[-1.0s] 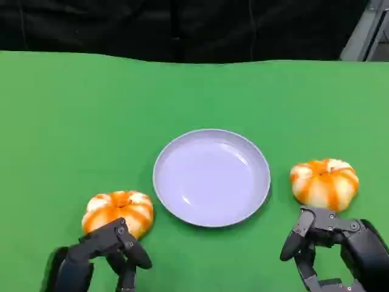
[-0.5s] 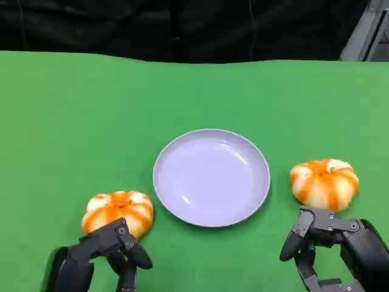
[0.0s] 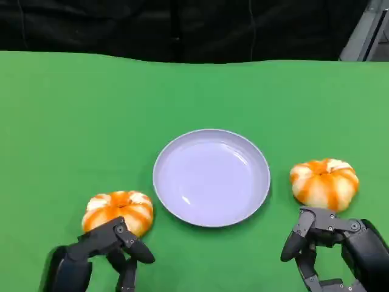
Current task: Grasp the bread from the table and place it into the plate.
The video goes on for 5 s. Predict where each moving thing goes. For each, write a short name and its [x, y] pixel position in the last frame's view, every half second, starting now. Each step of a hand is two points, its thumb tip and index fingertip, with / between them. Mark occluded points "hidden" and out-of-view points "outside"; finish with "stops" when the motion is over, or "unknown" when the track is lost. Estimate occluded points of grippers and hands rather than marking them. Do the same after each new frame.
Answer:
orange and white striped bread: [118, 221] [118, 221] [118, 221] [118, 221] [118, 219] [120, 214] [111, 201] [145, 170] [175, 157] [200, 154] [207, 183]
left robot hand: [132, 259]/[153, 260] [149, 257]/[151, 210] [141, 262]/[134, 186] [133, 247]/[130, 182] [132, 239]/[131, 195] [136, 228]/[135, 200] [125, 227]/[126, 193] [156, 198]/[159, 164] [185, 184]/[188, 149] [207, 177]/[213, 137] [202, 194]/[219, 135]
right robot hand: [300, 253]/[284, 259] [295, 255]/[279, 261] [293, 254]/[277, 260] [291, 253]/[275, 259] [291, 254]/[274, 260] [291, 254]/[275, 260] [292, 252]/[276, 258] [292, 252]/[277, 257] [293, 254]/[277, 259] stops

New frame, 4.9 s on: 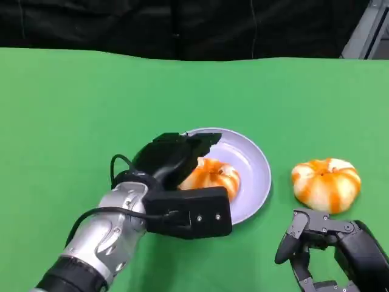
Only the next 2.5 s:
left robot hand: [204, 193]/[220, 135] [196, 198]/[213, 133] [187, 226]/[193, 153] [163, 260]/[168, 206] [126, 269]/[151, 268] [125, 269]/[143, 274]

